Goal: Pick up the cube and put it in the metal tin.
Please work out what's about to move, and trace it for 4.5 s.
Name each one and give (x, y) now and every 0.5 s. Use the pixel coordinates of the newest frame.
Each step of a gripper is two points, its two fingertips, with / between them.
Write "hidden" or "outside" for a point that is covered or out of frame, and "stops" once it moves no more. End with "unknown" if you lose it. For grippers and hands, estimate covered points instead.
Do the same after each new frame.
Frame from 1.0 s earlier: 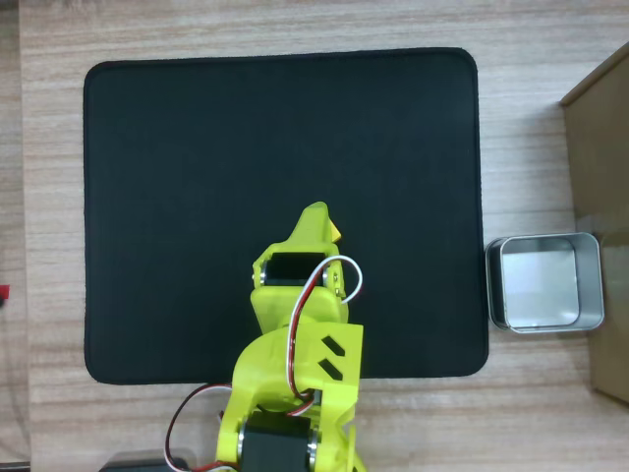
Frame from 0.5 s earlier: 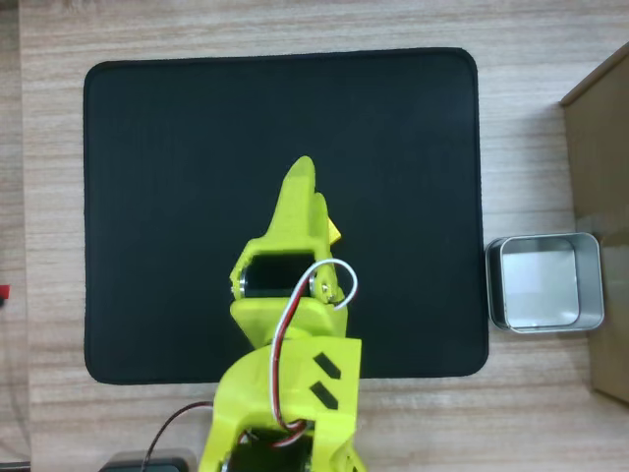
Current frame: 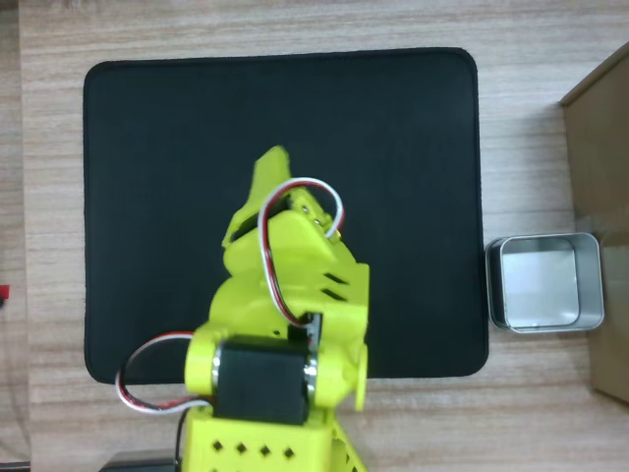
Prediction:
yellow cube: (325, 232) hidden hidden hidden hidden hidden hidden hidden hidden (518, 256)
gripper: (321, 210)/(288, 155) (337, 252)/(305, 205) (347, 259)/(323, 227) (348, 252)/(340, 239) (416, 233)/(412, 217) (561, 252)/(561, 233) (569, 290)/(565, 273) (540, 276)/(534, 238) (473, 164)/(473, 126) (313, 159)/(313, 159)

